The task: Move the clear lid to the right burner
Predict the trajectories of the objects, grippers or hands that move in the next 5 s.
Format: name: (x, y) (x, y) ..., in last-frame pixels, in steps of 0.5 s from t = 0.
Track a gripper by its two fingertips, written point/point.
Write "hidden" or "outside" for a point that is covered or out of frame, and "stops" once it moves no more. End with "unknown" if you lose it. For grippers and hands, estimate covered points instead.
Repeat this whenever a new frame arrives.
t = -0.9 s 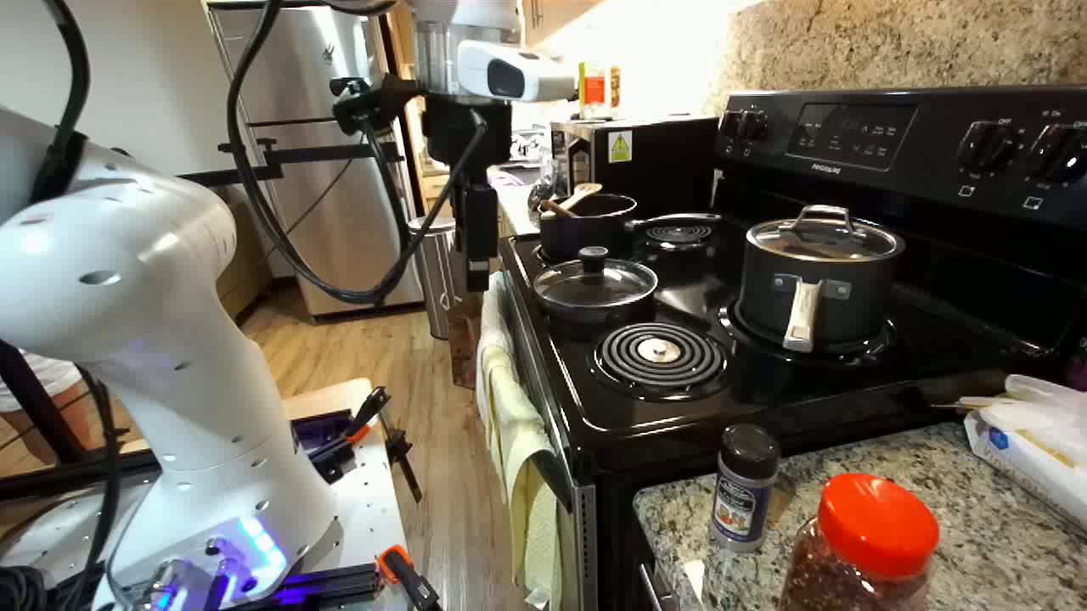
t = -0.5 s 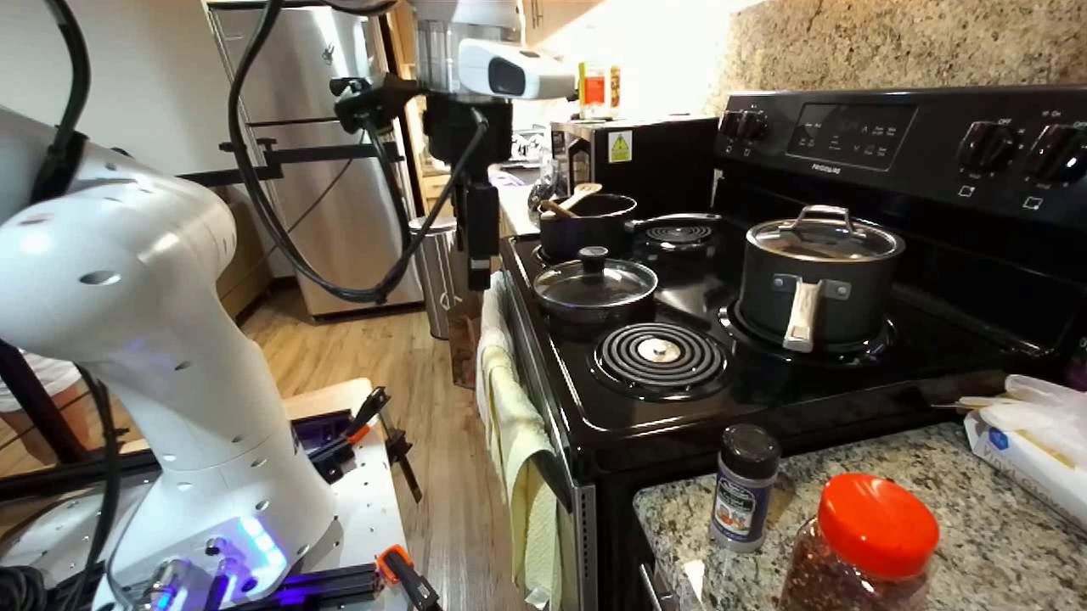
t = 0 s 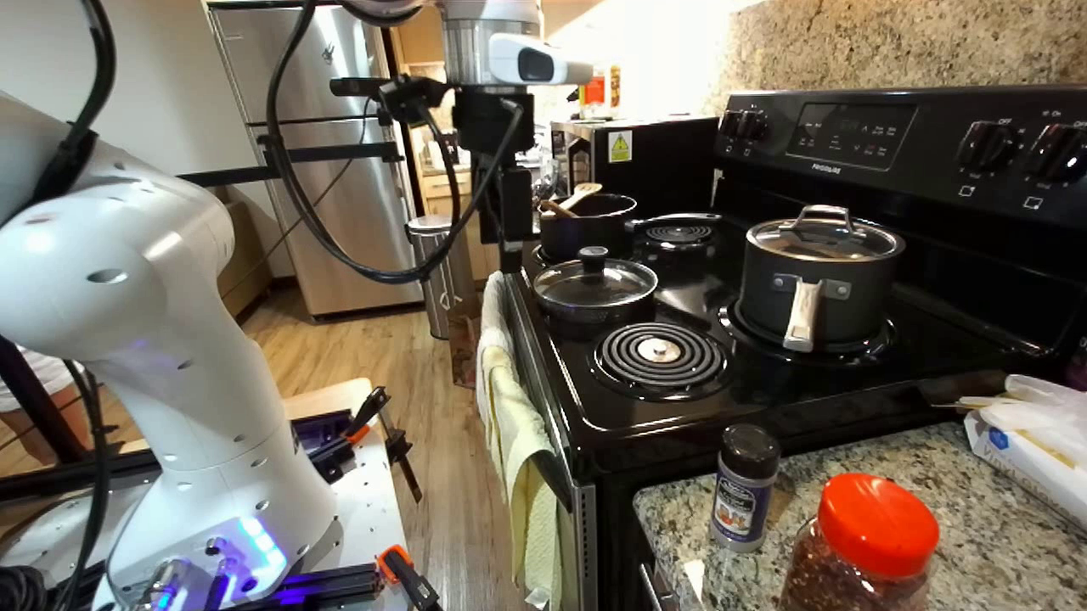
gripper: (510, 272)/(491, 246) (567, 249)/(537, 232) (602, 237)/(568, 225) (628, 238)/(593, 227) (636, 241)/(600, 230) (616, 251)/(587, 233) (601, 259)/(581, 240) (595, 262)/(581, 246) (594, 265)/(583, 252) stops

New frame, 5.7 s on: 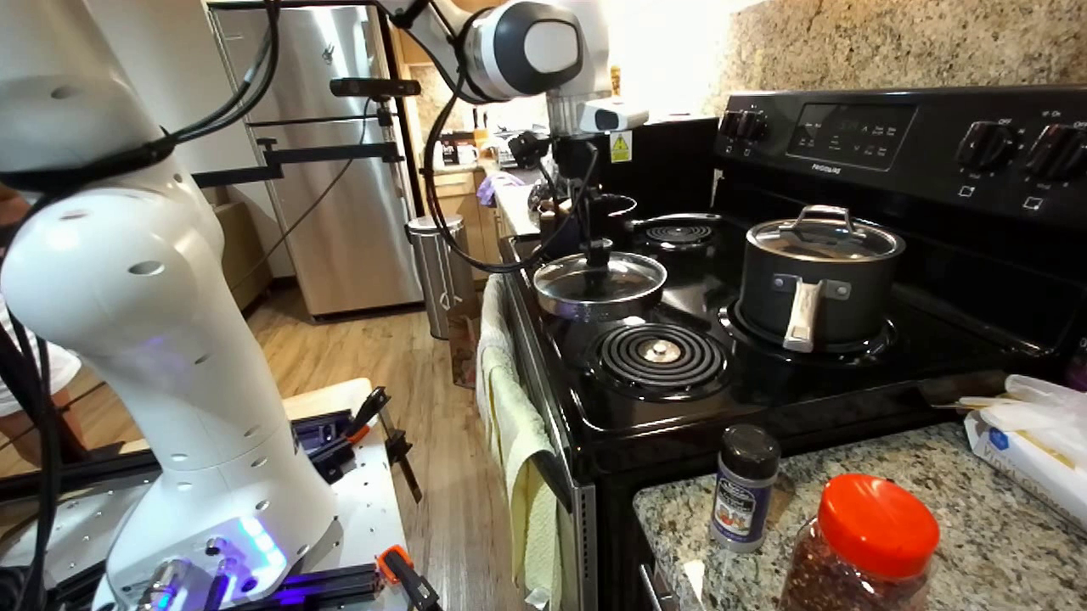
clear glass lid with black knob: (600, 277) (631, 285) (659, 295) (661, 306) (657, 317) (652, 327) (650, 335) stops
gripper: (596, 261)/(588, 250) (626, 266)/(618, 253) (655, 272)/(646, 257) (658, 284)/(650, 266) (654, 297)/(647, 278) (647, 309)/(641, 289) (645, 315)/(639, 295) (644, 318)/(638, 297) (651, 308)/(639, 278) (636, 263)/(619, 237) (605, 249)/(587, 228)

